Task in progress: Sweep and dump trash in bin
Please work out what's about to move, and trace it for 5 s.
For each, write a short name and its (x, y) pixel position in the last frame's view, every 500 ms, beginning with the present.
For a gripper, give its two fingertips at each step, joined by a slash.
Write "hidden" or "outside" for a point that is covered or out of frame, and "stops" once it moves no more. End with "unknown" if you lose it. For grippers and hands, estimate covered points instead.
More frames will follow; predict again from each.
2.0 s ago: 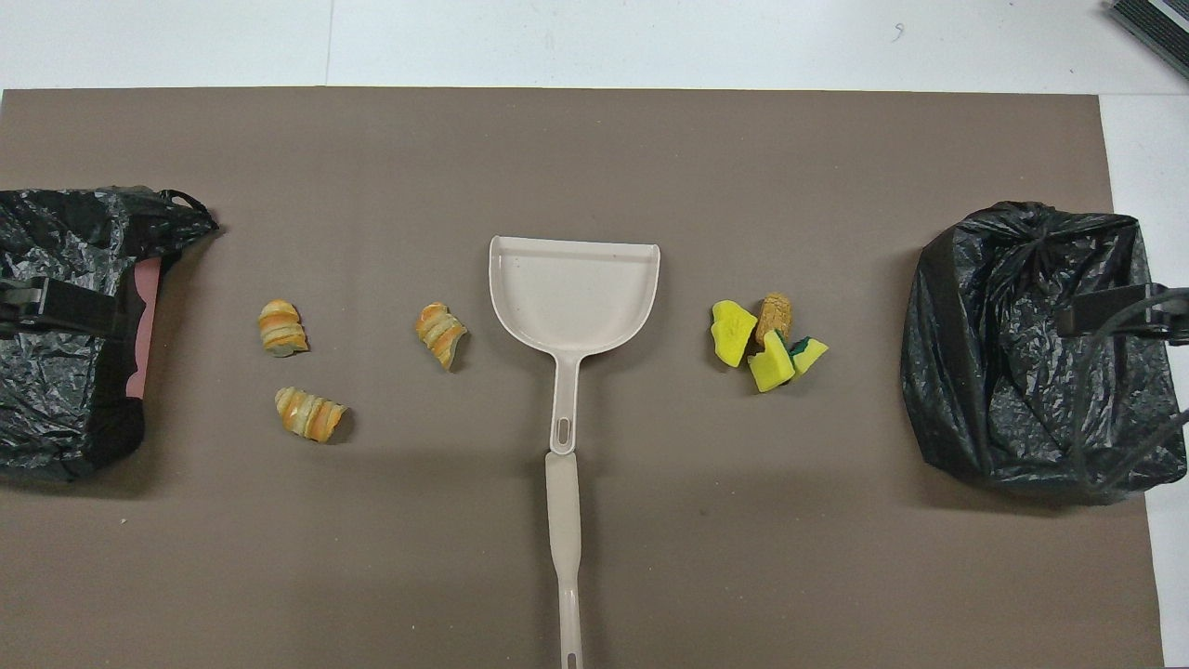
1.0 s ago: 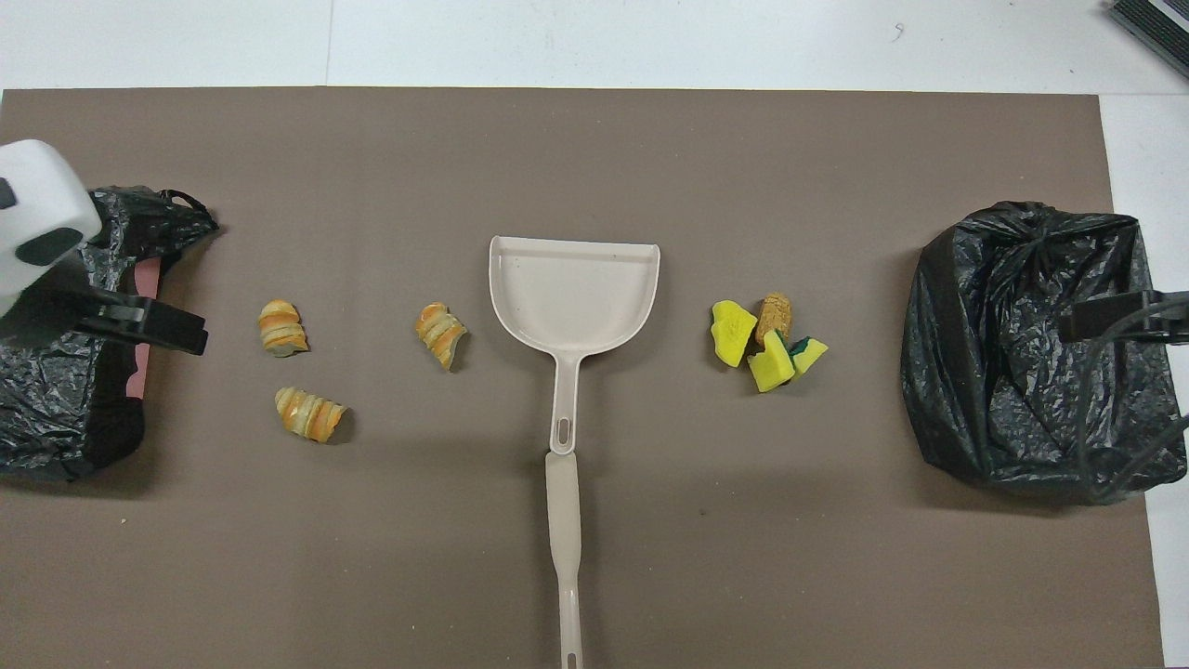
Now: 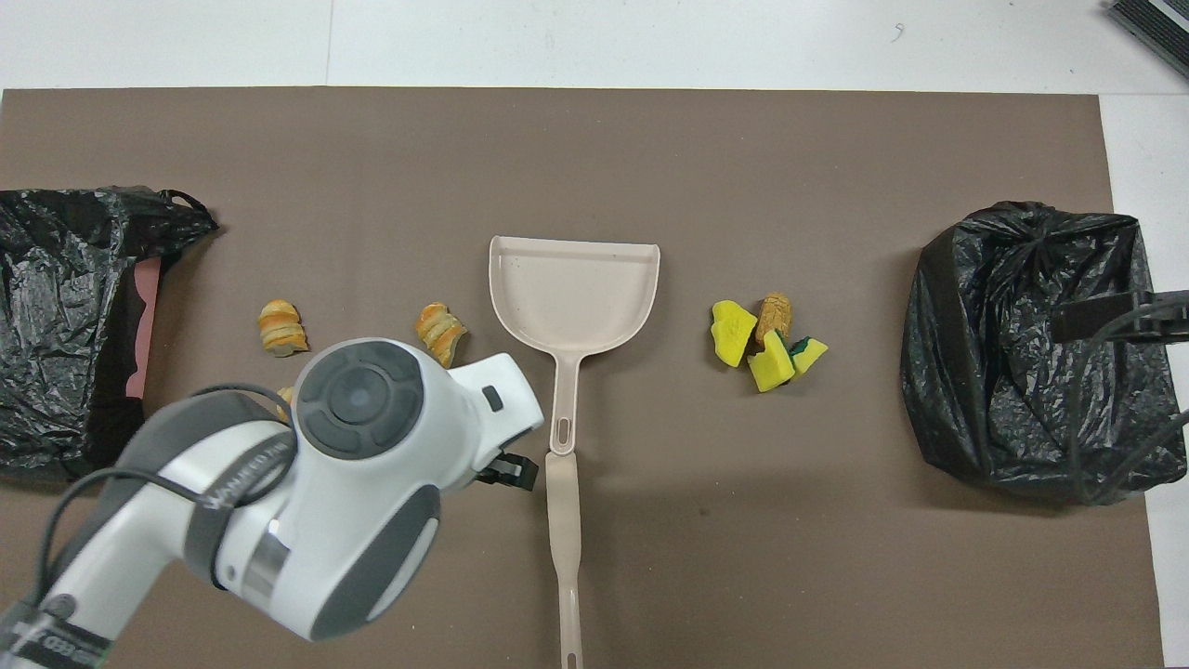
beige hand brush: (565, 548) (565, 548) (565, 548) (565, 548) (573, 550) (515, 527) (421, 480) (339, 450) (258, 420) (222, 406) (317, 405)
small striped croissant: (282, 327) (282, 327) (282, 327) (282, 327) (282, 327) (282, 327) (282, 327) (282, 327) (282, 327) (291, 326) (354, 323)
striped croissant: (310, 413) (310, 413) (310, 413) (310, 413) (310, 413) (310, 413) (310, 413) (310, 413) (310, 413) (316, 413) (360, 421)
robot's left gripper: (510, 472)/(434, 450) (585, 553)/(512, 538) (600, 598)/(530, 587) (599, 606)/(552, 603) (590, 612)/(570, 613) (538, 591)/(518, 595) (447, 503)/(426, 508) (354, 423)/(332, 426) (242, 412)/(220, 417) (231, 457)/(210, 462) (330, 451)/(310, 453)
robot's right gripper: (1163, 330)/(1058, 329) (1163, 330)/(1058, 329) (1163, 330)/(1058, 329) (1163, 330)/(1058, 329) (1163, 330)/(1059, 329) (1163, 330)/(1059, 329) (1162, 338)/(1058, 337) (1020, 355)/(921, 358) (772, 366)/(686, 361) (640, 398)/(565, 389) (614, 423)/(545, 419)

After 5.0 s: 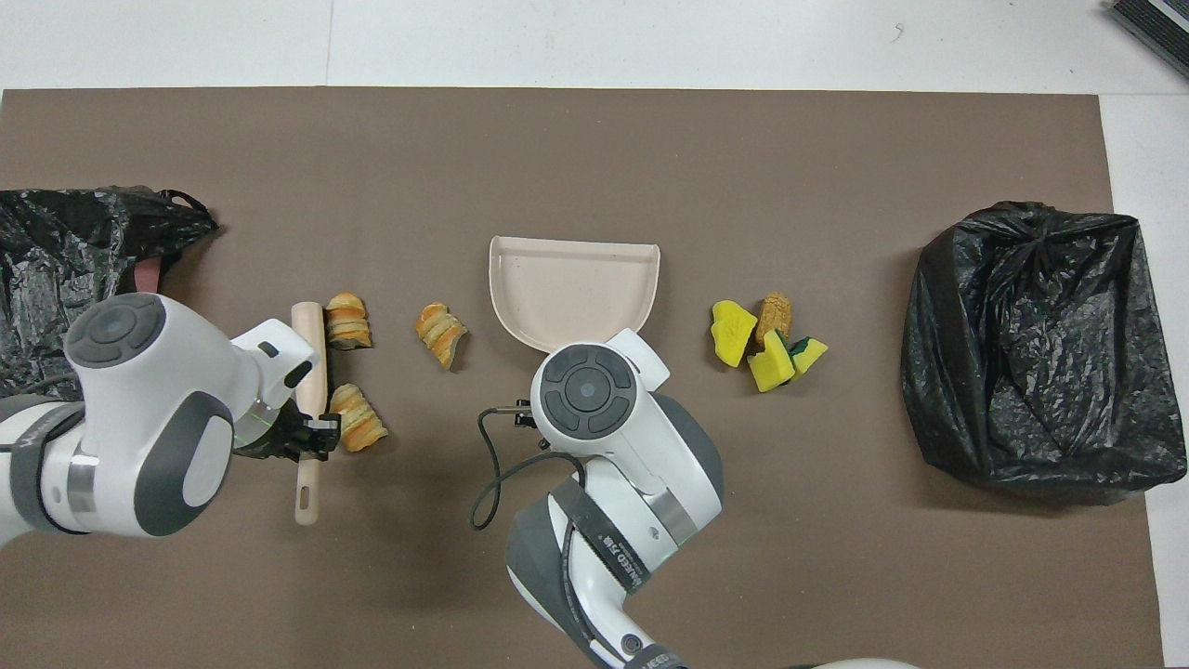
beige dustpan: (572, 316) (571, 318) (578, 305) (585, 303) (587, 304) (587, 305) (580, 303) (589, 297) (618, 323) (610, 348) (602, 373)
beige hand brush: (310, 403) (391, 420) (360, 393) (351, 476) (383, 513) (412, 477) (402, 420) (391, 390) (361, 373) (403, 394) (444, 416)
small striped croissant: (346, 322) (443, 334) (448, 334) (448, 334) (448, 334) (448, 334) (448, 334) (448, 334) (449, 335) (471, 340) (493, 345)
striped croissant: (355, 418) (414, 452) (412, 455) (412, 455) (416, 455) (439, 427) (439, 405) (439, 403) (440, 404) (461, 415) (483, 427)
striped croissant: (440, 334) (484, 342) (490, 344) (490, 344) (490, 344) (490, 344) (490, 344) (490, 344) (492, 344) (512, 350) (532, 356)
robot's left gripper: (322, 451)/(302, 453) (403, 470)/(384, 470) (369, 441)/(349, 442) (363, 494)/(342, 503) (431, 547)/(414, 562) (453, 504)/(438, 519) (438, 448)/(422, 461) (414, 424)/(395, 432) (374, 420)/(354, 423) (399, 446)/(379, 447) (428, 459)/(409, 459)
robot's right gripper: (615, 423)/(545, 419) (588, 428)/(560, 427) (610, 402)/(595, 404) (635, 425)/(628, 427) (650, 403)/(598, 423) (655, 388)/(599, 410) (634, 393)/(613, 403) (677, 367)/(658, 382) (740, 360)/(732, 384) (718, 391)/(714, 416) (706, 398)/(702, 422)

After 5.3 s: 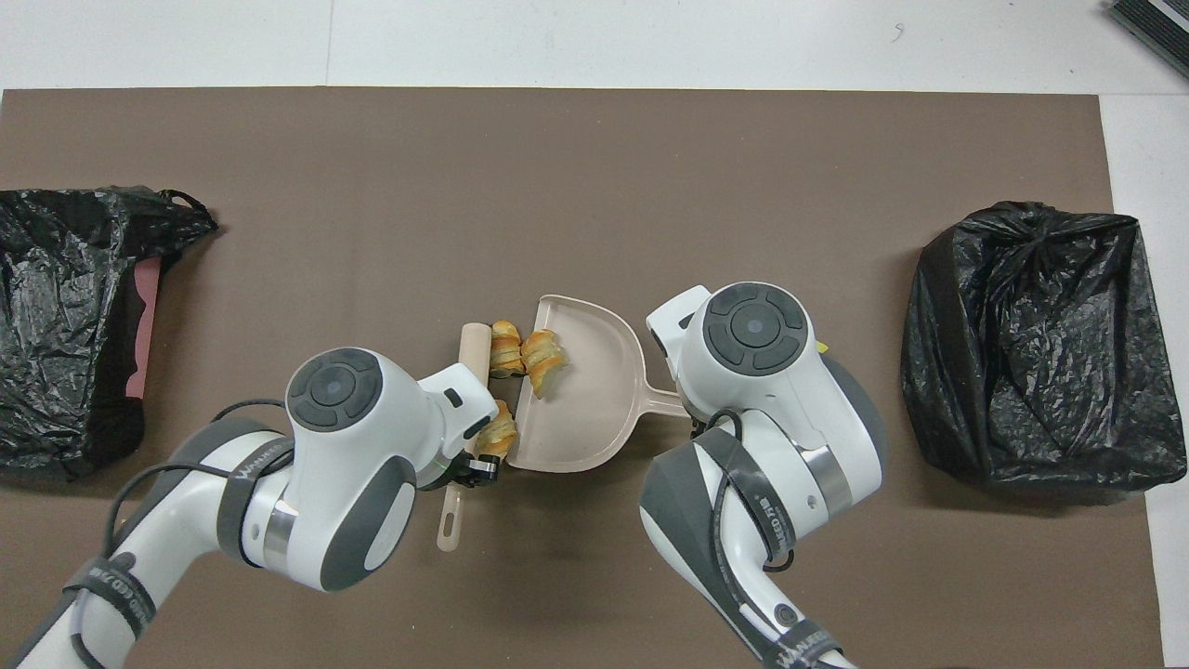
beige dustpan: (598, 387) (598, 387) (598, 387) (598, 387) (600, 388) (600, 388) (694, 363) (809, 332) (931, 305) (1110, 325) (1169, 340)
beige hand brush: (466, 427) (524, 452) (470, 417) (445, 445) (513, 463) (521, 446) (523, 471) (526, 506) (530, 539) (542, 541) (546, 541)
small striped croissant: (505, 347) (566, 375) (570, 377) (570, 377) (570, 377) (570, 373) (659, 345) (767, 313) (883, 284) (1063, 305) (1109, 322)
striped croissant: (494, 433) (541, 438) (509, 431) (506, 429) (565, 436) (576, 434) (662, 409) (769, 380) (883, 355) (1063, 377) (1122, 393)
striped croissant: (542, 359) (607, 393) (611, 396) (611, 396) (613, 397) (613, 395) (705, 372) (817, 344) (937, 320) (1120, 341) (1168, 348)
robot's left gripper: (474, 477)/(455, 475) (534, 506)/(515, 502) (482, 468)/(462, 468) (455, 491)/(436, 492) (524, 511)/(505, 509) (538, 503)/(519, 502) (489, 496)/(469, 497) (501, 533)/(479, 537) (548, 593)/(527, 595) (565, 599)/(545, 602) (576, 564)/(508, 574)
robot's right gripper: (706, 398)/(702, 422) (707, 399)/(702, 423) (707, 400)/(702, 424) (707, 400)/(702, 424) (708, 403)/(703, 427) (709, 404)/(704, 428) (722, 390)/(717, 414) (816, 332)/(808, 356) (1086, 345)/(1078, 373) outside outside

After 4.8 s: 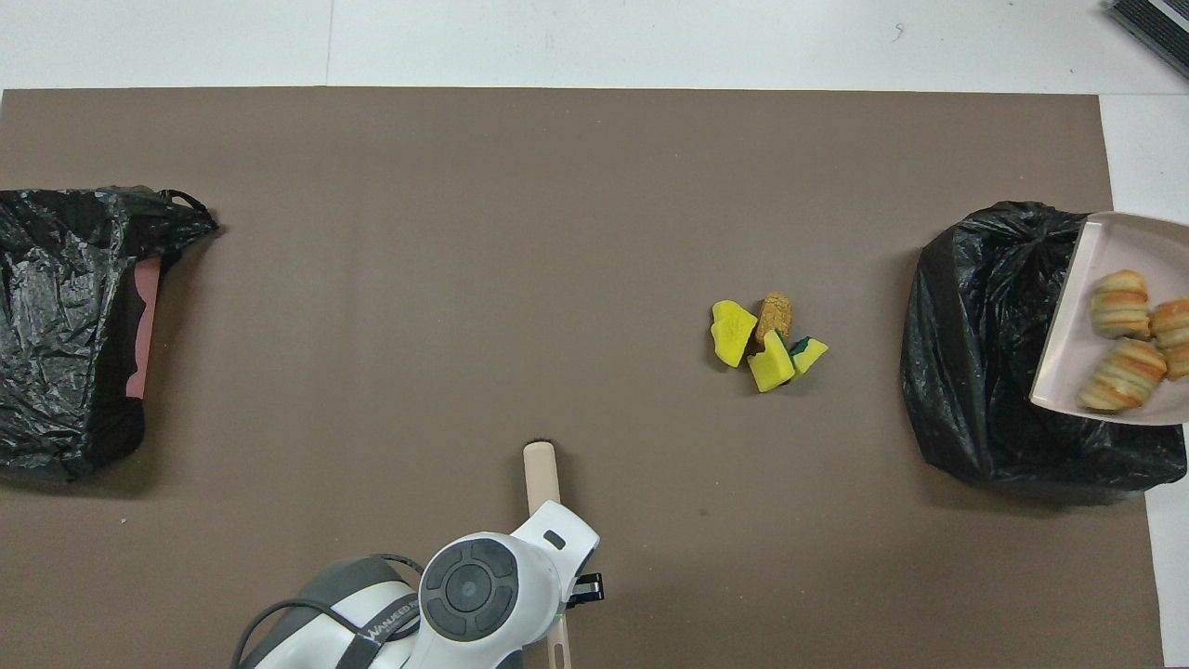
beige dustpan: (1170, 325) (1167, 365) (1166, 372) (1168, 371) (1155, 385) (1114, 398) (1000, 335) (852, 278) (710, 236) (590, 214) (559, 234)
small striped croissant: (1120, 305) (1091, 350) (1024, 385) (1024, 385) (1024, 385) (1024, 385) hidden hidden hidden (1024, 385) (1024, 385)
striped croissant: (1124, 375) (1119, 421) (1075, 430) (1079, 424) (1079, 424) hidden (1079, 424) hidden (1079, 424) stops
striped croissant: (1176, 336) (1155, 366) (1108, 386) (1102, 381) (1096, 381) hidden (1111, 355) hidden (1111, 355) stops
robot's left gripper: (580, 591)/(530, 599) (536, 500)/(468, 509) (441, 402)/(372, 403) (290, 314)/(212, 315) (200, 294)/(116, 296) (150, 293)/(60, 298) (122, 314)/(23, 318) (122, 328)/(23, 330) (121, 342)/(20, 343) (125, 343)/(24, 342) (132, 345)/(31, 341)
robot's right gripper: outside outside outside outside outside outside (1178, 324)/(1175, 359) (997, 344)/(977, 373) (782, 337)/(754, 351) (615, 317)/(588, 319) (564, 331)/(539, 331)

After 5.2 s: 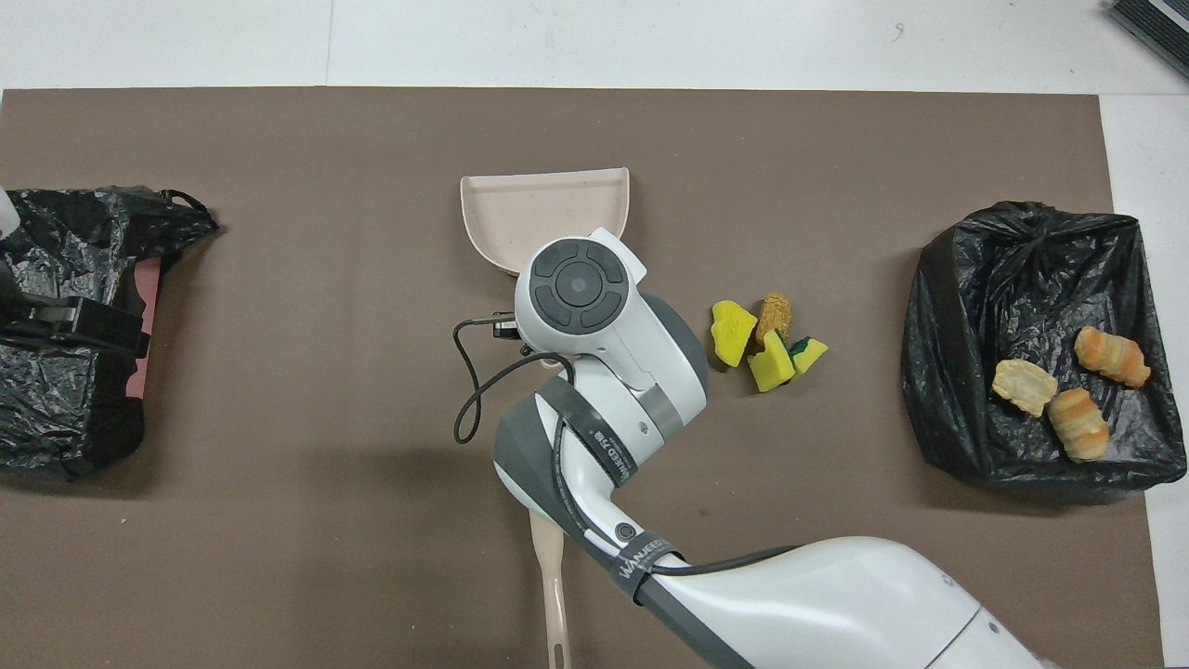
beige dustpan: (548, 242) (546, 247) (546, 247) (546, 247) (546, 247) (545, 249) (540, 249) (511, 210) (481, 183) (463, 228) (478, 302)
beige hand brush: (546, 541) (546, 541) (546, 541) (546, 541) (546, 541) (546, 541) (540, 542) (580, 514) (647, 474) (791, 412) (895, 378)
robot's left gripper: (138, 345)/(37, 340) (172, 341)/(75, 333) (292, 332)/(209, 315) (429, 323)/(359, 308) (552, 321)/(481, 321) (559, 319)/(509, 322) (552, 320)/(529, 322) (527, 293)/(503, 292) (437, 261)/(414, 250) (372, 287)/(358, 266) (365, 312)/(365, 286)
robot's right gripper: (563, 331)/(539, 332) (566, 339)/(506, 344) (596, 420)/(517, 432) (594, 547)/(518, 565) (592, 583)/(523, 603) (590, 601)/(525, 623) (569, 605)/(549, 611) (574, 585)/(554, 592) (677, 536)/(654, 541) (817, 467)/(793, 469) (945, 441)/(922, 445)

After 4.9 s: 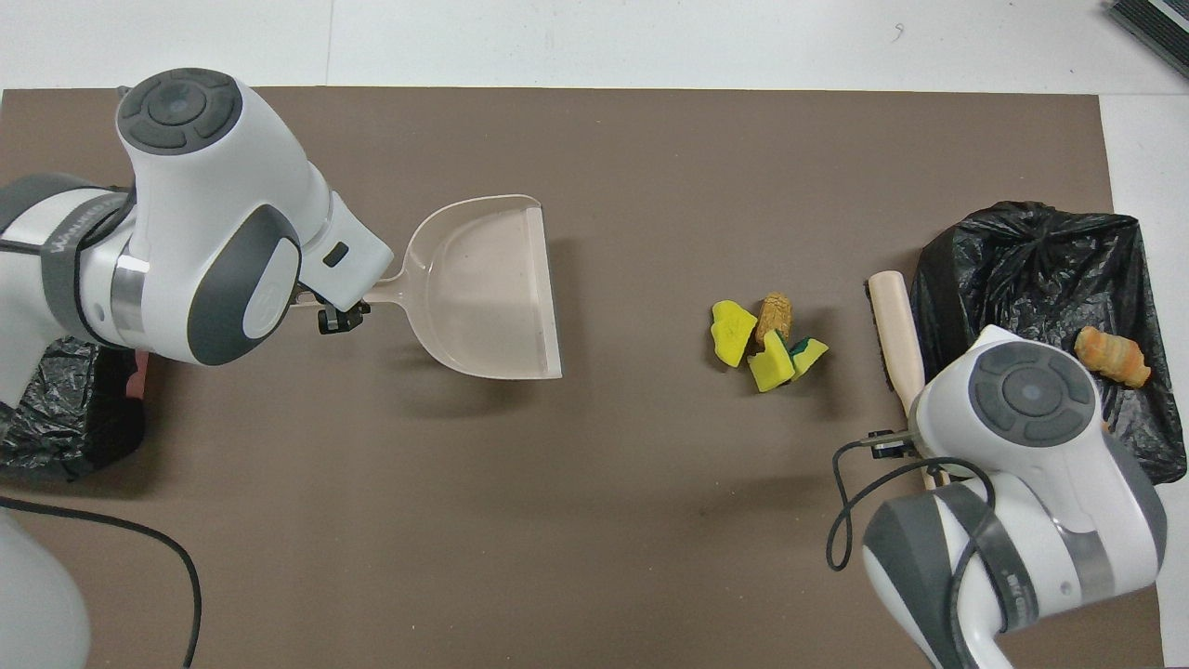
beige dustpan: (464, 290) (523, 343) (569, 381) (581, 385) (578, 367) (519, 324) (425, 290) (307, 282) (162, 302) (45, 304) (10, 284)
beige hand brush: (907, 375) (857, 385) (766, 394) (687, 407) (644, 403) (679, 409) (662, 460) (612, 510) (597, 519) stops
yellow sponge piece: (732, 331) (732, 331) (675, 340) (616, 353) (567, 365) (502, 320) (411, 287) (297, 276) (149, 293) (35, 305) hidden
yellow and green sponge piece: (769, 362) (764, 364) (712, 391) (645, 422) (597, 421) (539, 376) (444, 345) (323, 341) (169, 363) (61, 374) hidden
small yellow and green sponge piece: (806, 353) (795, 356) (731, 365) (653, 386) (601, 383) (544, 339) (453, 303) (338, 295) (188, 316) (78, 327) hidden
brown nugget: (775, 316) (775, 317) (712, 322) (644, 331) (584, 328) (523, 283) (437, 247) (328, 234) (185, 252) (61, 264) (18, 271)
robot's left gripper: (361, 307)/(359, 282) (422, 357)/(423, 332) (477, 401)/(474, 377) (497, 418)/(492, 395) (499, 403)/(494, 380) (432, 351)/(429, 327) (330, 309)/(328, 284) (191, 297)/(193, 270) (36, 316)/(42, 288) outside outside
robot's right gripper: (933, 442)/(909, 445) (907, 445)/(886, 450) (801, 449)/(781, 454) (706, 470)/(687, 474) (668, 471)/(648, 475) (713, 475)/(691, 478) (674, 547)/(650, 549) (632, 578)/(611, 580) (614, 579)/(594, 580) (622, 577)/(572, 580) (662, 475)/(588, 470)

